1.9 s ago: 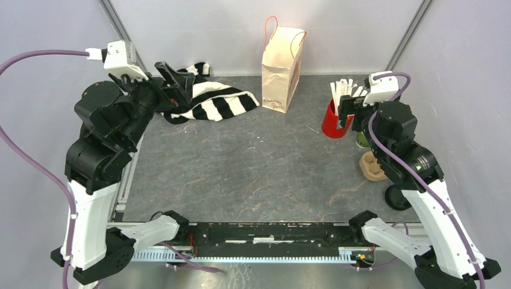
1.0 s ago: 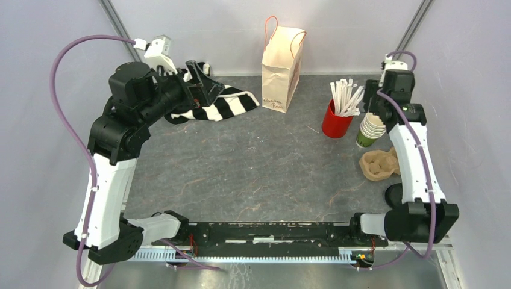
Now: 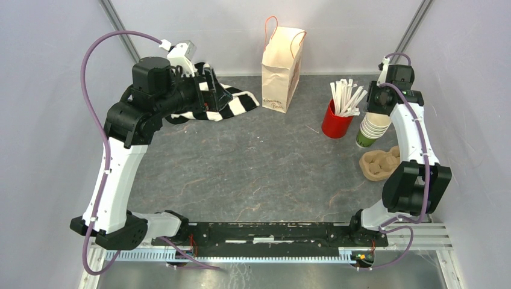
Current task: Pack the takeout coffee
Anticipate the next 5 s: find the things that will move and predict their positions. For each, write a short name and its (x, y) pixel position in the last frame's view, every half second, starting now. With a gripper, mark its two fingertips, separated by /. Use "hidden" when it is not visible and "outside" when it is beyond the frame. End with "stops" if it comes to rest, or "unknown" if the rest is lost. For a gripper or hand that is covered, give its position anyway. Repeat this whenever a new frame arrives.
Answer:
green paper cup: (374, 126) (374, 126) (372, 127) (371, 123) hidden (322, 125) hidden hidden (271, 188) stops
robot's left gripper: (208, 95)/(231, 96) (207, 95)/(230, 96) (207, 95)/(231, 96) (207, 95)/(230, 96) (204, 97)/(228, 99) (204, 98)/(227, 97) (205, 97)/(227, 92) (203, 97)/(225, 91) (203, 97)/(225, 91) (204, 99)/(226, 94) (218, 102)/(239, 99)
robot's right gripper: (366, 108)/(373, 109) (364, 112)/(368, 113) (368, 113)/(368, 113) (368, 114)/(368, 114) (370, 107)/(370, 107) (352, 98)/(352, 98) (267, 181)/(267, 181) (262, 192)/(262, 192) (258, 180)/(265, 167) (349, 152)/(361, 154) (404, 178)/(415, 188)

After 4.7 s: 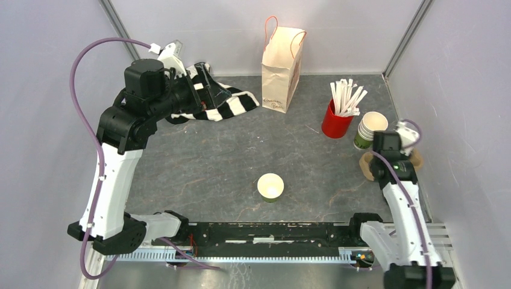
robot's left gripper: (208, 98)/(230, 94) (224, 105)/(244, 102) (226, 106)/(246, 104) (228, 106)/(249, 105) (229, 107)/(249, 105) (229, 107)/(249, 105) (229, 107)/(250, 105) (232, 108)/(252, 107) (234, 109)/(254, 110) stops
robot's right gripper: (382, 163)/(394, 169) (407, 179)/(417, 189) (398, 177)/(404, 183) (396, 180)/(401, 185) (396, 180)/(401, 185) (397, 182)/(399, 185) (398, 184)/(398, 184) (404, 179)/(404, 179) (404, 180)/(404, 180) (398, 181)/(400, 184) (394, 183)/(398, 186)

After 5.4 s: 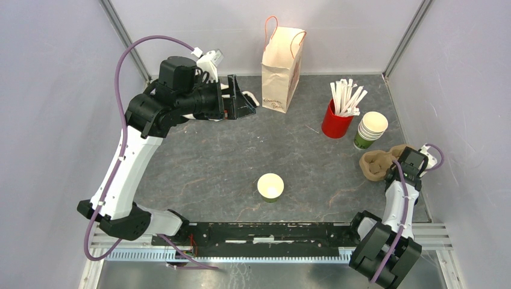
black cup lid: (405, 195) (405, 195) (405, 195) (404, 195) (403, 195) (407, 197) (406, 198) (406, 198) (396, 190) (393, 188) (393, 188)
stack of black lids: (404, 196) (404, 196) (404, 196) (404, 196) (402, 196) (406, 197) (406, 198) (406, 199) (396, 191) (393, 188) (393, 188)
robot's left gripper: (234, 110)/(254, 111) (234, 110)/(254, 111) (234, 111)/(255, 111) (234, 111)/(255, 111) (235, 111)/(255, 112) (236, 112)/(256, 112) (237, 113)/(258, 114) (240, 114)/(260, 116) (240, 114)/(260, 116) (241, 114)/(261, 116) (244, 117)/(264, 120)
robot's right gripper: (396, 183)/(397, 185) (395, 184)/(397, 185) (396, 185)/(396, 185) (397, 185)/(397, 185) (404, 178)/(404, 178) (401, 184)/(401, 184) (402, 185)/(412, 193) (392, 178)/(404, 189) (383, 174)/(390, 181) (400, 172)/(412, 182) (404, 191)/(413, 200)

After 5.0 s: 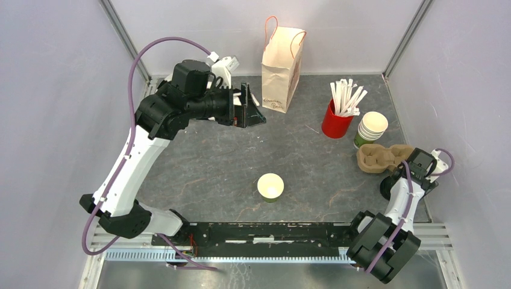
robot's right gripper: (405, 190)/(414, 199) (406, 190)/(413, 196) (405, 188)/(412, 194) (403, 186)/(413, 193) (398, 180)/(408, 188) (384, 173)/(390, 178) (385, 177)/(388, 179) (386, 178)/(388, 179) (387, 177)/(389, 178) (388, 177)/(388, 177) (392, 176)/(392, 176)

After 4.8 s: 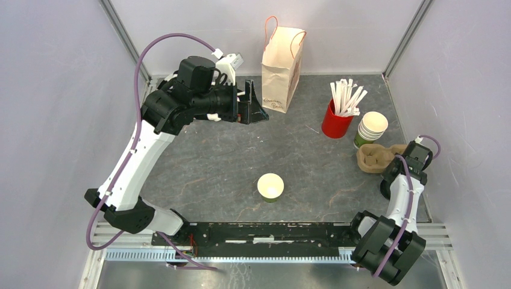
black cup lid: (393, 188) (402, 162) (392, 120) (309, 109) (284, 109) (276, 106) (276, 105) (275, 107) (274, 108) stops
robot's left gripper: (248, 114)/(268, 117) (248, 113)/(268, 116) (248, 113)/(268, 116) (246, 121)/(265, 118) (261, 121)/(268, 107) (266, 111)/(271, 97) stops
robot's right gripper: (388, 178)/(388, 178) (399, 170)/(399, 170) (384, 113)/(384, 113) (310, 106)/(310, 106) (285, 105)/(285, 105) (283, 100)/(283, 100) (283, 100)/(283, 100) (280, 102)/(280, 102) stops

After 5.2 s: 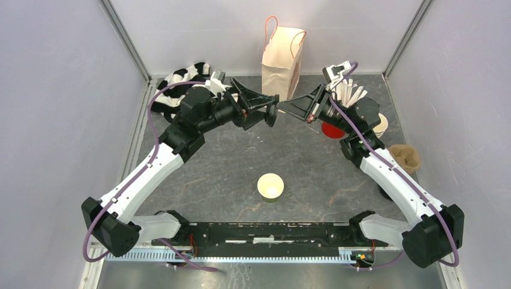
black cup lid: (271, 111) (267, 119) (268, 140) (270, 162) (271, 181) (271, 184) stops
robot's left gripper: (268, 113)/(274, 100) (258, 123)/(268, 111) (263, 161)/(283, 162) (261, 168)/(282, 173) (261, 174)/(281, 180) (261, 177)/(280, 184) (261, 178)/(281, 185) (259, 176)/(282, 184) (243, 183)/(260, 179) (252, 185)/(265, 181) (252, 190)/(263, 187)
robot's right gripper: (277, 104)/(277, 104) (298, 101)/(303, 102) (317, 124)/(327, 122) (321, 129)/(333, 126) (322, 129)/(334, 126) (321, 131)/(333, 128) (320, 132)/(333, 129) (313, 147)/(325, 144) (291, 186)/(296, 183) (282, 188)/(287, 186) (279, 187)/(284, 186)

